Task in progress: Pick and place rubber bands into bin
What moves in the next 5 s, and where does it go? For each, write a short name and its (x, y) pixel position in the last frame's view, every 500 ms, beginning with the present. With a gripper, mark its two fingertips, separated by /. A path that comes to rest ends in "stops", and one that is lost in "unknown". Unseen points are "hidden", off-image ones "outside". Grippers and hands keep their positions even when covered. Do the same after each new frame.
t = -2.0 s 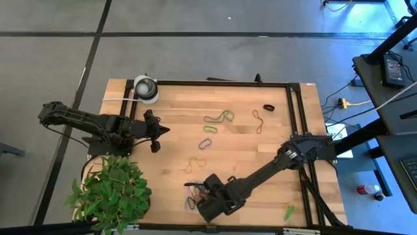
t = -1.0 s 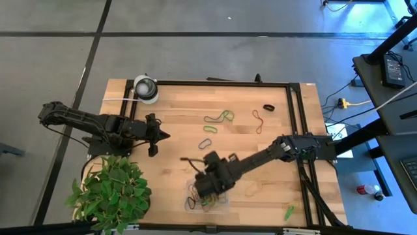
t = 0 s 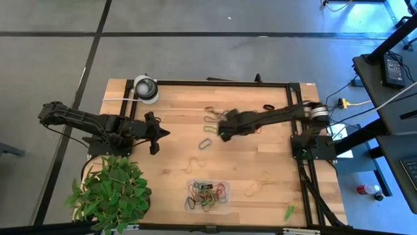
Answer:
black rubber band: (268, 108) hidden hidden hidden hidden hidden hidden hidden (224, 196) stops
robot's left gripper: (170, 134)/(170, 134) (170, 129)/(170, 129) (169, 124)/(169, 124) (169, 124)/(169, 124) (170, 126)/(170, 126) (170, 129)/(170, 129) (170, 129)/(170, 129) (170, 130)/(171, 134) (179, 142)/(179, 147) (190, 156)/(189, 160) (195, 158)/(195, 161)
robot's right gripper: (236, 126)/(236, 126) (263, 109)/(266, 108) (269, 104)/(277, 103) (267, 111)/(267, 111) (251, 123)/(251, 123) (222, 171)/(222, 171) (220, 196)/(222, 195) (227, 192)/(233, 187) (251, 177)/(251, 177) (265, 172)/(265, 172) (269, 168)/(269, 167)

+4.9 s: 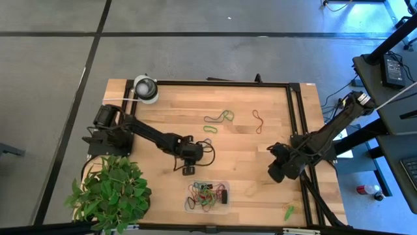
yellow rubber band: hidden (194, 164) hidden hidden hidden hidden (207, 197) stops
robot's left gripper: (196, 157)/(196, 161) (198, 158)/(198, 158) (203, 157)/(203, 157) (208, 171)/(208, 171) (207, 195)/(207, 195) (207, 193)/(207, 193) (207, 190)/(209, 196) (210, 146)/(213, 151) (209, 121)/(212, 126) (209, 129)/(211, 133) (215, 133)/(215, 133)
robot's right gripper: (269, 168)/(269, 168) (269, 168)/(269, 167) (269, 168)/(269, 168) (271, 167)/(271, 166) (276, 163)/(276, 163) (277, 162)/(277, 162) (277, 162)/(277, 162) (275, 159)/(275, 158) (272, 152)/(272, 152) stops

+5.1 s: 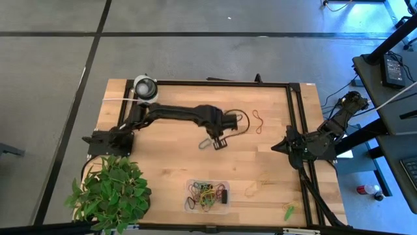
robot's left gripper: (217, 134)/(217, 134) (219, 173)/(219, 173) (210, 196)/(210, 196) (214, 193)/(217, 198) (218, 174)/(220, 180) (216, 153)/(216, 154) (200, 128)/(200, 128) (192, 126)/(192, 126) (194, 125)/(194, 125) (194, 126)/(194, 126) (189, 129)/(189, 129)
robot's right gripper: (272, 150)/(272, 149) (272, 150)/(272, 149) (272, 151)/(272, 150) (272, 151)/(272, 151) (272, 151)/(272, 150) (263, 144)/(263, 144) (262, 129)/(262, 129) (260, 125)/(265, 124) (258, 123)/(263, 121) (258, 116)/(258, 116) (251, 125)/(251, 125)

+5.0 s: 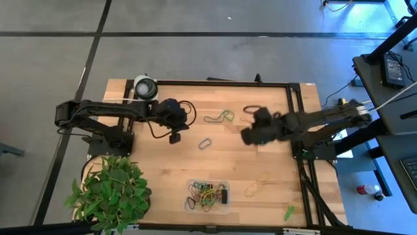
robot's left gripper: (189, 129)/(189, 129) (178, 132)/(178, 132) (176, 140)/(176, 140) (175, 144)/(175, 144) (175, 145)/(175, 145) (175, 145)/(175, 145) (177, 144)/(177, 144) stops
robot's right gripper: (251, 125)/(251, 125) (218, 170)/(218, 170) (212, 196)/(212, 195) (208, 198)/(213, 194) (242, 213)/(247, 209) (268, 213)/(269, 212) (280, 212)/(283, 210) (284, 222)/(291, 218) (286, 219)/(288, 219) (281, 219)/(281, 218) (239, 203)/(239, 202)

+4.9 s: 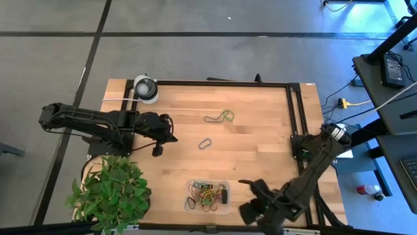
robot's left gripper: (178, 141)/(178, 141) (178, 141)/(178, 141) (178, 141)/(178, 141) (179, 141)/(179, 141) (189, 142)/(189, 142) (204, 142)/(204, 148) (205, 138)/(206, 146) (203, 144)/(203, 144) (208, 150)/(208, 150) (217, 184)/(217, 184) (202, 195)/(202, 196)
robot's right gripper: (249, 207)/(249, 207) (214, 197)/(214, 197) (214, 199)/(217, 198) (218, 194)/(221, 191) (239, 177)/(239, 177) (258, 165)/(258, 164) (259, 158)/(259, 158) (256, 151)/(256, 151) (259, 155)/(259, 155) (262, 161)/(262, 161) (264, 165)/(264, 165)

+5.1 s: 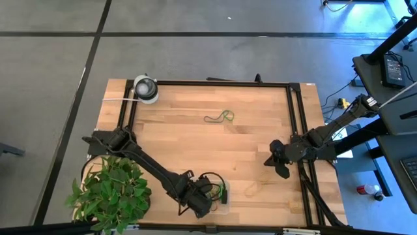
pale yellow rubber band: (257, 185) (257, 185) (257, 185) (257, 185) (257, 185) (246, 188) (229, 195) (216, 198) stops
robot's left gripper: (202, 193)/(203, 195) (199, 163)/(203, 169) (196, 150)/(199, 157) (192, 149)/(195, 156) (191, 153)/(192, 160) (191, 154)/(193, 160) (191, 159)/(193, 166) (190, 160)/(192, 167) (192, 157)/(194, 163) (205, 133)/(207, 139) (209, 120)/(211, 125)
robot's right gripper: (264, 165)/(264, 165) (263, 169)/(261, 164) (263, 176)/(262, 171) (263, 177)/(262, 174) (261, 176)/(261, 176) (251, 176)/(251, 176) (223, 193)/(223, 193) (216, 201)/(217, 195) (238, 190)/(238, 186) (253, 182)/(253, 182) (248, 172)/(249, 171)

